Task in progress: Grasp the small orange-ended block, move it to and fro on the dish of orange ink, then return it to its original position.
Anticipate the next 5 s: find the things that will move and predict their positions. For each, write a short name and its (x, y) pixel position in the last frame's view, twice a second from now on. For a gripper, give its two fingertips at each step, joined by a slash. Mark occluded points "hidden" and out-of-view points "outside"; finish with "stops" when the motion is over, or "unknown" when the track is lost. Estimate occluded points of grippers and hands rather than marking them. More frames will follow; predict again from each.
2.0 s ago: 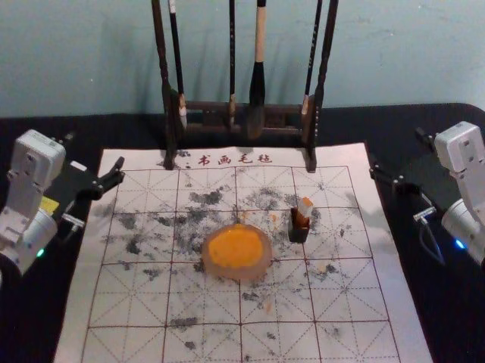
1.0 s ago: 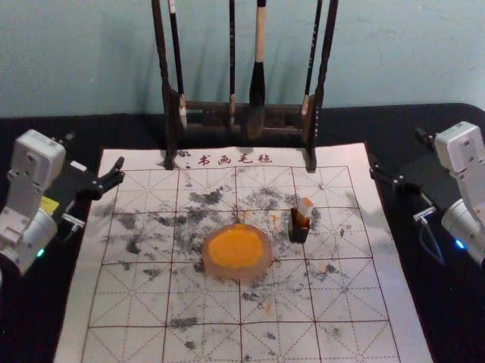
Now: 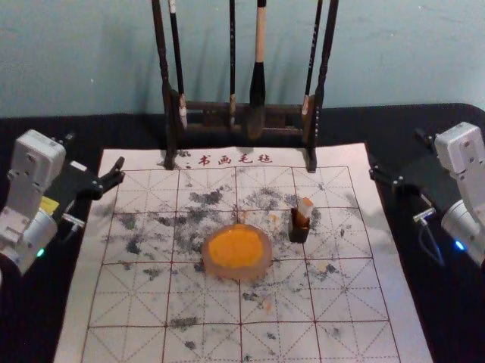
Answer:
small orange-ended block: (302, 214) (302, 214) (302, 214) (302, 214) (302, 214) (302, 214) (302, 214) (303, 214) (303, 211) (304, 196) (293, 176)
robot's right gripper: (372, 154)/(416, 130) (336, 194)/(376, 170) (293, 216)/(328, 190) (284, 209)/(319, 184) (281, 214)/(315, 187) (281, 214)/(315, 187) (283, 211)/(312, 188) (292, 204)/(304, 194) (297, 202)/(302, 198) (296, 188)/(301, 185) (287, 163)/(291, 158)

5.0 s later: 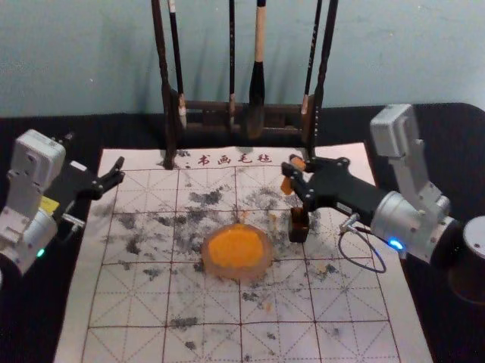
small orange-ended block: (293, 176) (256, 194) (237, 211) (234, 222) (237, 224) (242, 226) (247, 228) (237, 231) (228, 231) (239, 225) (246, 231)
robot's right gripper: (287, 163)/(291, 158) (242, 178)/(246, 173) (228, 200)/(232, 195) (225, 210)/(228, 205) (228, 212)/(231, 208) (232, 212)/(235, 207) (239, 216)/(242, 211) (230, 226)/(234, 221) (218, 221)/(221, 216) (228, 212)/(232, 208) (238, 219)/(241, 214)

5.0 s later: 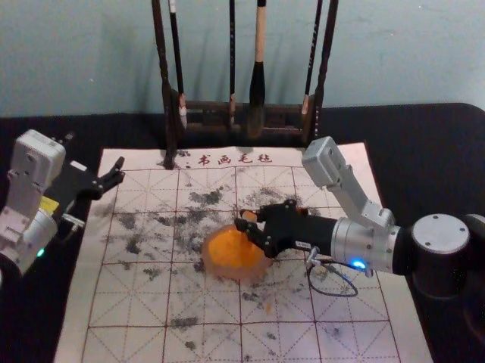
small orange-ended block: (246, 231) (234, 236) (229, 229) (240, 228) (249, 229) (242, 227) (236, 225) (242, 222) (250, 202) (279, 187) (299, 201)
robot's right gripper: (238, 219)/(241, 214) (224, 226)/(227, 221) (218, 218)/(221, 213) (235, 210)/(239, 206) (241, 220)/(244, 216) (224, 227)/(228, 222) (222, 216)/(225, 212) (235, 210)/(239, 206) (238, 193)/(242, 189) (273, 168)/(277, 164) (293, 191)/(298, 186)

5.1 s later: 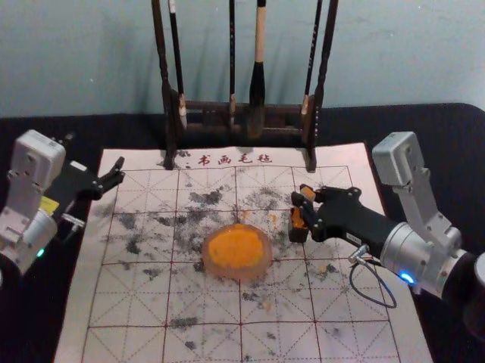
small orange-ended block: (302, 205) (311, 206) (307, 201) (304, 203) (305, 206) (303, 210) (301, 215) (300, 217) stops
robot's right gripper: (296, 192)/(301, 188) (305, 191)/(310, 187) (302, 186)/(307, 183) (298, 189)/(303, 186) (300, 191)/(305, 188) (297, 196)/(302, 193) (295, 202)/(300, 199) (293, 207)/(298, 204) (290, 208)/(300, 201) (280, 213)/(308, 195) (276, 216)/(313, 193)

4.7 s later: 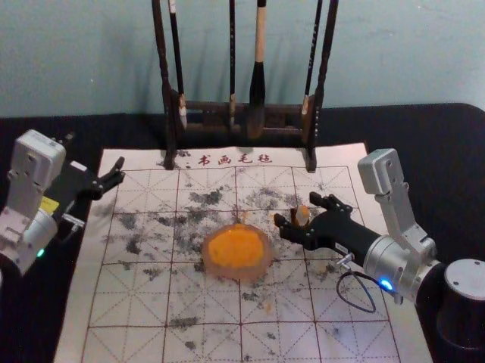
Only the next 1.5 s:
robot's right gripper: (278, 215)/(311, 194) (282, 196)/(321, 170) (330, 147)/(378, 123) (336, 192)/(379, 173)

